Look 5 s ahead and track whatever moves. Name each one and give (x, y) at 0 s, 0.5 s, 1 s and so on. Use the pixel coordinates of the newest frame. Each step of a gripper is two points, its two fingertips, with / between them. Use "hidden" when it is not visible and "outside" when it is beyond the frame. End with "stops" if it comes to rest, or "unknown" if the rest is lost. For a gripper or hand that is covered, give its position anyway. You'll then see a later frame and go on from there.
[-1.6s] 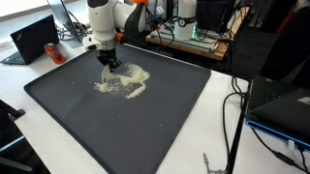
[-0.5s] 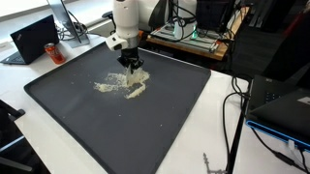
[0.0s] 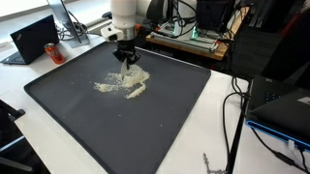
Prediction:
white plastic scraper: (124, 70) (115, 52) (106, 34) (109, 24) (115, 22) (135, 30) (162, 44) (171, 53) (176, 60) (173, 60) (170, 61)
gripper: (128, 69)/(128, 69) (116, 54)/(117, 54) (111, 38)/(111, 38) (111, 28)/(112, 28) (118, 27)/(118, 28) (127, 33)/(128, 33) (157, 46)/(158, 46) (170, 56)/(171, 56) (169, 59)/(170, 59) (164, 56)/(165, 56) (164, 57)/(165, 57)

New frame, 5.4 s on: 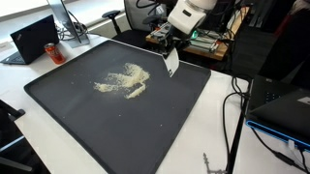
white plastic scraper: (171, 61) (150, 56) (122, 53) (107, 53) (104, 49) (100, 47) (98, 50) (93, 54) (87, 56) (86, 58) (88, 58)
gripper: (165, 58)/(165, 58) (149, 54)/(150, 54) (127, 53)/(127, 53) (113, 53)/(114, 53) (109, 48)/(110, 48) (106, 45)/(106, 46) (106, 48)/(106, 48) (99, 55)/(100, 55) (94, 58)/(94, 58) (93, 60)/(93, 60) (95, 60)/(95, 61)

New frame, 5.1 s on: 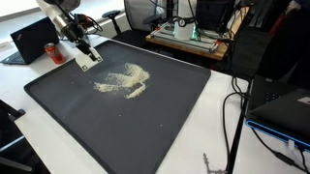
white plastic scraper: (89, 58) (91, 56) (95, 55) (101, 54) (100, 51) (100, 47) (101, 45) (100, 41) (99, 39) (97, 35) (94, 24)
gripper: (96, 60)/(96, 60) (98, 58)/(98, 58) (103, 57)/(103, 57) (108, 56)/(108, 56) (107, 53)/(107, 53) (108, 50)/(108, 50) (110, 48)/(110, 48) (107, 47)/(107, 47) (105, 44)/(105, 43) (104, 42)/(104, 42) (101, 30)/(101, 30)

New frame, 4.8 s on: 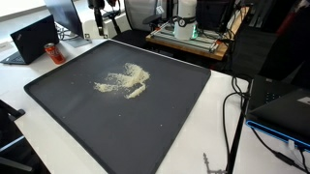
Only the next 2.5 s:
white plastic scraper: (95, 29) (94, 16) (93, 5) (97, 1) (102, 2) (108, 3)
gripper: (102, 36)/(102, 36) (100, 22)/(100, 22) (99, 11)/(100, 10) (100, 2)/(101, 2) (103, 1)/(104, 1) (110, 3)/(110, 4)

